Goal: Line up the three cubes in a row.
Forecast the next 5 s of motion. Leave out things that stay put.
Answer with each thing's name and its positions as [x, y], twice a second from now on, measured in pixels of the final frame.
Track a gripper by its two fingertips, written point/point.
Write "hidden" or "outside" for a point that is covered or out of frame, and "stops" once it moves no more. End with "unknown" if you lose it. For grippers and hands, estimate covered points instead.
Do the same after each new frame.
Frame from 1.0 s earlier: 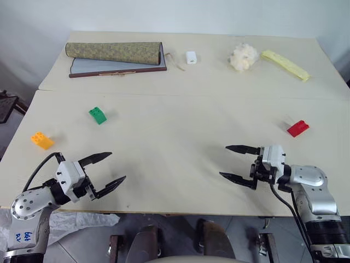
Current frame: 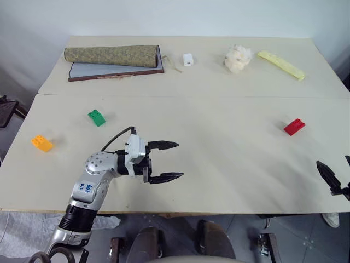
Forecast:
red toy brick: [295, 127] [291, 128] [285, 129] [250, 133] [219, 144] [219, 145] [219, 145] [222, 145] stops
green toy brick: [97, 118] [98, 117] [99, 116] [97, 117] [100, 115] [100, 115] [101, 115] [103, 114] [105, 113] [107, 112] [128, 106]
yellow toy brick: [42, 143] [43, 142] [43, 142] [42, 142] [45, 140] [45, 140] [46, 140] [48, 138] stops
left gripper: [179, 145]/[184, 174] [177, 145]/[181, 174] [172, 144]/[178, 173] [160, 147]/[166, 175] [141, 151]/[149, 177] [111, 152]/[126, 171] [56, 164]/[82, 169] [76, 136]/[101, 138] [95, 114]/[119, 113] [104, 111]/[119, 108] [120, 104]/[133, 109]
right gripper: [345, 156]/[317, 161] [320, 139]/[300, 146] [295, 129]/[284, 137] [252, 127]/[247, 138] [218, 136]/[218, 151] [223, 132]/[224, 155] [241, 132]/[238, 158] [241, 131]/[237, 156] [240, 130]/[235, 155] [238, 131]/[234, 156] [250, 139]/[244, 163]

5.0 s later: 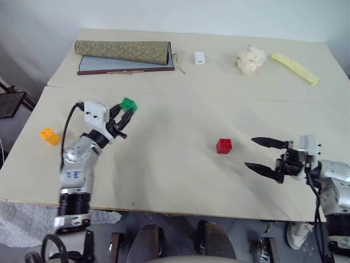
green toy brick: [128, 106] [177, 135] [189, 144] [188, 142] [187, 143] [190, 143] [189, 143] [190, 143] [191, 143] [187, 143] [186, 142]
yellow toy brick: [50, 136] [47, 138] [47, 137] [45, 139] [45, 139] [49, 136] [47, 138] [53, 133] [82, 115] [146, 134] [159, 140]
left gripper: [120, 104]/[133, 109] [175, 127]/[178, 139] [189, 133]/[189, 150] [162, 124]/[167, 147] [93, 133]/[111, 148] [28, 170]/[55, 163] [27, 149]/[53, 141] [45, 134]/[62, 131] [76, 117]/[90, 121] [143, 130]/[146, 140] [156, 133]/[156, 149]
right gripper: [250, 139]/[244, 163] [270, 150]/[262, 174] [269, 152]/[260, 177] [247, 142]/[240, 169] [222, 133]/[219, 161] [211, 135]/[211, 163] [208, 136]/[208, 164] [210, 139]/[210, 167] [224, 143]/[220, 168] [247, 147]/[237, 172] [258, 151]/[246, 175]

